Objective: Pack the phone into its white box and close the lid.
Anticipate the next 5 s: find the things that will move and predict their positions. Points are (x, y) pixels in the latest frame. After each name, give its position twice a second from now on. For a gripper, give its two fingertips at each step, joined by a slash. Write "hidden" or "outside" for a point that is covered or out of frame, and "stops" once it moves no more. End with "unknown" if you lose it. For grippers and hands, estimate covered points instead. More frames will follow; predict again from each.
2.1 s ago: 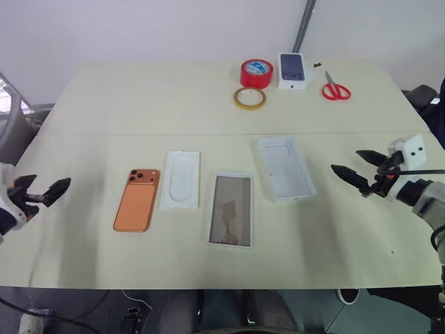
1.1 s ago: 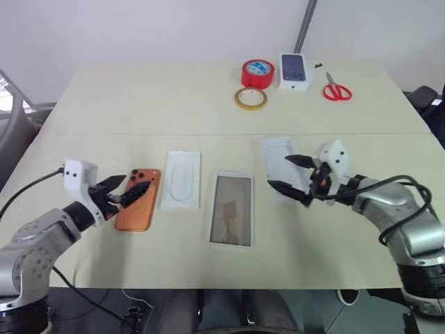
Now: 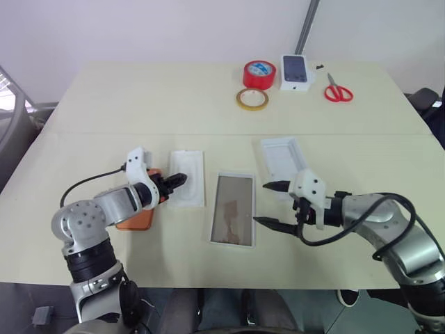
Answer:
white insert tray: (187, 179) (195, 172) (191, 159) (192, 155) (208, 162) (224, 168) (223, 175) stops
white box base with brown interior: (232, 209) (232, 209) (236, 204) (237, 184) (231, 181) (225, 178) stops
left gripper: (179, 181)/(187, 175) (183, 180)/(183, 171) (177, 169)/(179, 160) (178, 165)/(180, 156) (193, 171)/(196, 161) (209, 177)/(211, 167) (201, 164)/(207, 156) (178, 164)/(190, 165) (165, 176)/(181, 187) (158, 179)/(175, 190) (118, 179)/(142, 180)
right gripper: (253, 219)/(262, 186) (239, 238)/(244, 204) (233, 244)/(236, 221) (236, 215)/(240, 207) (243, 205)/(248, 190) (250, 196)/(256, 174) (246, 177)/(248, 166) (232, 166)/(233, 164) (222, 169)/(224, 167) (221, 173)/(223, 171) (192, 179)/(193, 176)

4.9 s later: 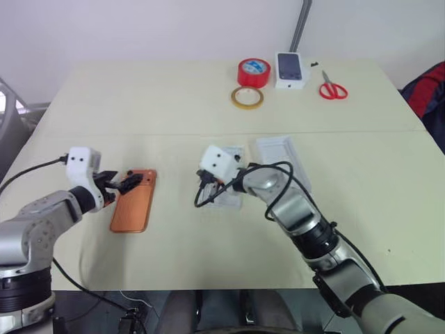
orange phone: (134, 200) (133, 202) (154, 199) (159, 198) (157, 200) (158, 202) (182, 190) (207, 179) (227, 169) stops
left gripper: (118, 173)/(143, 175) (117, 207)/(137, 200) (148, 206)/(167, 199) (161, 206)/(177, 198) (152, 200)/(159, 191) (151, 202)/(155, 196) (175, 190)/(179, 183) (200, 178)/(204, 171) (220, 168)/(224, 161) (209, 169)/(212, 164) (199, 171)/(201, 168)
right gripper: (197, 174)/(198, 172) (173, 197)/(174, 194) (174, 196)/(174, 194) (174, 198)/(175, 195) (175, 199)/(175, 196) (175, 199)/(175, 196) (206, 190)/(206, 188) (237, 182)/(238, 179) (261, 174)/(262, 172) (257, 174)/(258, 172) (253, 173)/(255, 171)

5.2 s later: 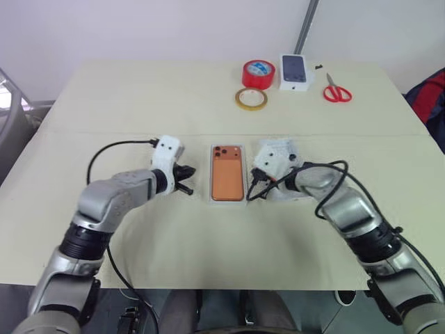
orange phone: (227, 173) (240, 177) (274, 189) (297, 200) (295, 199) (294, 199) stops
white box base with brown interior: (227, 174) (241, 178) (275, 190) (297, 202) (296, 201) (295, 200) stops
white box lid with orange phone picture: (286, 168) (296, 171) (320, 175) (334, 174) (333, 173) (332, 172) (331, 170) (330, 155) (319, 154) (301, 166) (282, 179)
left gripper: (195, 171)/(196, 169) (220, 175)/(222, 173) (253, 186)/(254, 184) (270, 195)/(271, 193) (252, 192)/(254, 190) (235, 189)/(236, 187) (230, 194)/(232, 192) (226, 194)/(227, 192) (232, 187)/(233, 185) (250, 181)/(252, 179) (269, 175)/(270, 173)
right gripper: (252, 173)/(253, 171) (257, 180)/(258, 177) (290, 193)/(291, 191) (311, 203)/(314, 200) (311, 193)/(323, 186) (312, 184)/(332, 172) (311, 183)/(329, 176) (313, 164)/(323, 163) (312, 158)/(319, 159) (310, 167)/(316, 167) (308, 175)/(313, 175)

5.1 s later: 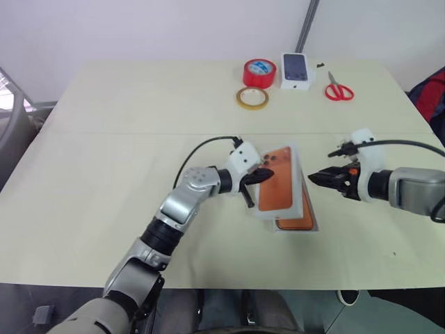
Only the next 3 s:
white box lid with orange phone picture: (279, 182) (280, 187) (284, 189) (294, 194) (300, 199) stops
left gripper: (273, 174)/(274, 172) (271, 180)/(273, 178) (264, 184)/(266, 181) (268, 191)/(269, 188) (272, 196)/(274, 194) (276, 186)/(277, 184) (283, 183)/(284, 181)
right gripper: (308, 177)/(313, 177) (312, 177)/(322, 182) (309, 179)/(313, 179) (314, 185)/(316, 182) (318, 191)/(320, 189) (318, 200)/(319, 198) (309, 217)/(311, 215)

